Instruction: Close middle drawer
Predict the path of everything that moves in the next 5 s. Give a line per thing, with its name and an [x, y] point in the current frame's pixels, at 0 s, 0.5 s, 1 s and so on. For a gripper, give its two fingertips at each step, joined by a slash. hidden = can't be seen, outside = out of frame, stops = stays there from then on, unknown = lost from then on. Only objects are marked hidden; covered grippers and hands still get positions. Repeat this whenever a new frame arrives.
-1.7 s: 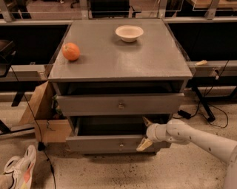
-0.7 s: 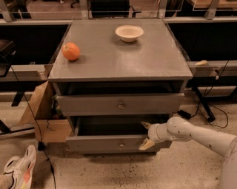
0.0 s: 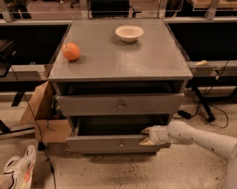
robot gripper: [141, 132]/[140, 144] [141, 132]/[140, 144] [141, 132]/[140, 143] [141, 132]/[140, 143] [142, 131]/[140, 142] [142, 130]/[140, 142] [142, 127]/[140, 141] [143, 122]/[140, 142] [147, 114]/[140, 144] [143, 118]/[139, 142] [140, 126]/[139, 139]

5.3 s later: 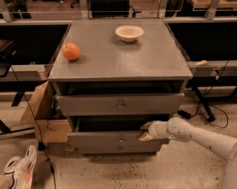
robot gripper: [140, 128]/[139, 139] [140, 127]/[138, 138] [140, 126]/[139, 137] [140, 123]/[138, 137] [140, 120]/[138, 137] [145, 116]/[138, 141] [146, 114]/[138, 142] [145, 114]/[138, 141] [145, 114]/[138, 140] [142, 121]/[138, 137] [141, 124]/[138, 136]

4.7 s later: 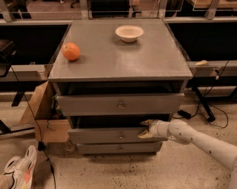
robot gripper: [141, 123]/[138, 136] [141, 124]/[138, 136] [141, 124]/[138, 135] [140, 123]/[138, 135] [140, 123]/[138, 134] [146, 117]/[137, 133] [149, 114]/[138, 138] [149, 114]/[138, 140] [147, 115]/[138, 142] [145, 117]/[138, 143] [143, 124]/[139, 140]

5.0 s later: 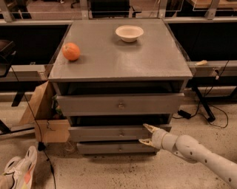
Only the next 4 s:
robot gripper: [143, 124]/[139, 140] [144, 132]/[142, 138] [146, 133]/[144, 135] [147, 131]/[146, 133] [147, 130]/[146, 132] [146, 129]/[145, 131] stops

